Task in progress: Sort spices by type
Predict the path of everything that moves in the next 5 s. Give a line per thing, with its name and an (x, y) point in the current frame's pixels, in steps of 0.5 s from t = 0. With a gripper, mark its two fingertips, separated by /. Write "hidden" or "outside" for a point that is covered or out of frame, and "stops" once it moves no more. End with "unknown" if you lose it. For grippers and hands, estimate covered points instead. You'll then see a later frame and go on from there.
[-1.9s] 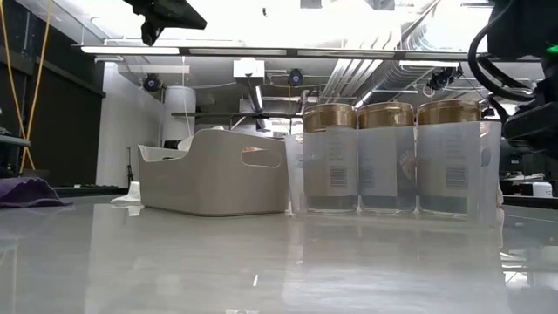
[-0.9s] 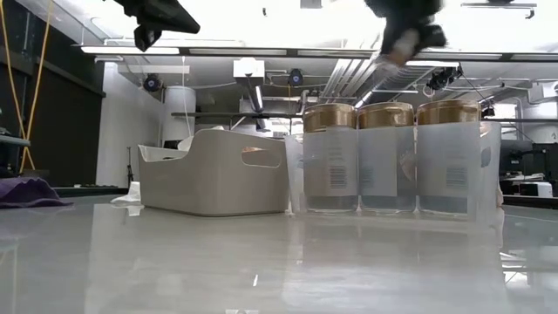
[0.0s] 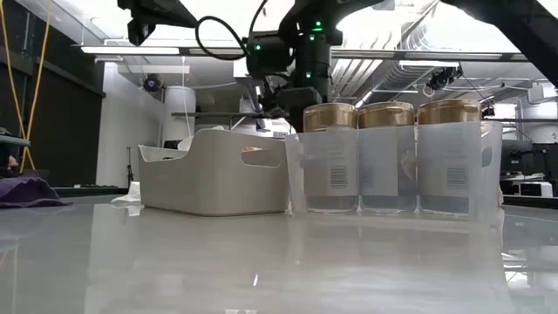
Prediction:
pink spice bottle: (297, 140) (297, 158) (296, 170) stops
robot's left gripper: (198, 26)/(198, 26) (198, 25)/(198, 25) (198, 26)/(198, 26) (198, 26)/(198, 26) (192, 35)/(192, 35) (191, 36)/(191, 36) (192, 35)/(192, 35) (202, 27)/(202, 27) (178, 99)/(178, 99) (164, 131)/(164, 131) (157, 136)/(163, 136)
robot's right gripper: (313, 167)/(319, 168) (306, 169)/(316, 171) (296, 172)/(317, 175) (289, 172)/(311, 175) (289, 172)/(312, 175) (291, 172)/(317, 175) (282, 156)/(306, 161) (314, 100)/(330, 99) (387, 137)/(387, 129) (427, 68)/(437, 71) (427, 54)/(439, 61)

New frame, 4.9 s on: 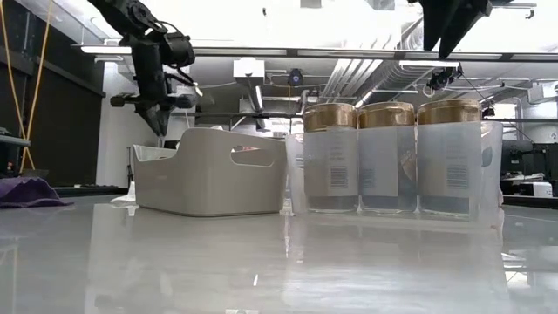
herb jar with gold lid: hidden hidden hidden hidden hidden (171, 35) (195, 105) (201, 150) (203, 164) stops
robot's left gripper: (160, 135)/(163, 135) (146, 138)/(168, 138) (145, 159)/(170, 159) (146, 163)/(168, 164) (160, 132)/(175, 129) (187, 27)/(188, 6) (204, 93)/(196, 86) (215, 129)/(208, 128) (214, 140)/(205, 140) (218, 127)/(210, 125) (167, 54)/(162, 33)
robot's right gripper: (428, 52)/(441, 59) (425, 67)/(433, 70) (424, 69)/(433, 72) (423, 69)/(433, 72) (419, 69)/(430, 72) (411, 74)/(424, 76) (406, 75)/(420, 77) (406, 75)/(420, 77) stops

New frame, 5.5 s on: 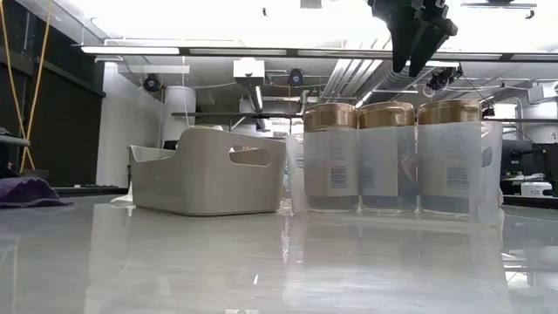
robot's left gripper: outside outside outside outside outside outside outside (119, 71)/(113, 56) (154, 109)/(148, 101) (157, 136)/(147, 129) (159, 137)/(147, 130)
robot's right gripper: (397, 73)/(411, 77) (394, 72)/(408, 76) (391, 71)/(405, 76) (391, 71)/(405, 76) (389, 71)/(404, 76) (390, 71)/(404, 76) (390, 71)/(404, 76) (389, 71)/(403, 76) (385, 70)/(400, 75) stops

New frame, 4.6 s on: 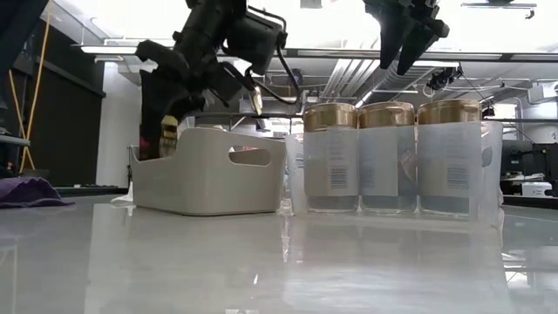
robot's left gripper: (158, 140)/(146, 134) (169, 131)/(159, 123) (209, 76)/(212, 68) (219, 110)/(219, 110) (229, 108)/(229, 108) (214, 117)/(214, 117) (205, 137)/(205, 137) (206, 136)/(206, 136) (220, 113)/(220, 113) (224, 138)/(224, 138) (217, 131)/(217, 131)

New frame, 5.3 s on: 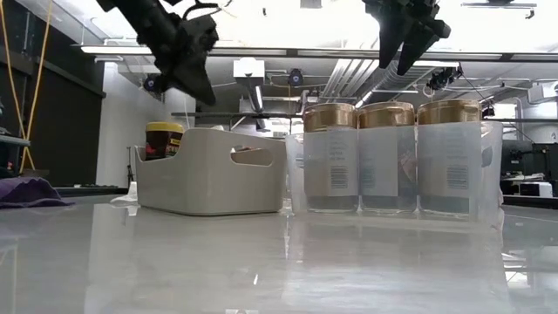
robot's left gripper: (215, 107)/(215, 107) (210, 43)/(210, 43) (176, 27)/(176, 27) (160, 36)/(160, 36) (160, 36)/(160, 36) (160, 36)/(160, 36) (160, 36)/(160, 36) (161, 38)/(161, 38) (151, 40)/(151, 40) (141, 35)/(141, 35) (138, 67)/(138, 67)
robot's right gripper: (383, 69)/(399, 75) (373, 66)/(389, 72) (384, 66)/(390, 72) (496, 90)/(496, 90) (425, 96)/(425, 96) (432, 83)/(432, 83) (447, 139)/(447, 139) (452, 49)/(452, 50) (451, 60)/(450, 60) (450, 73)/(450, 73) (450, 75)/(450, 76)

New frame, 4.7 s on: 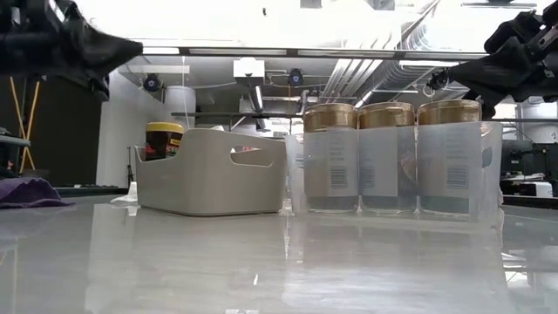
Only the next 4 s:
robot's left gripper: (143, 46)/(143, 46) (137, 66)/(137, 66) stops

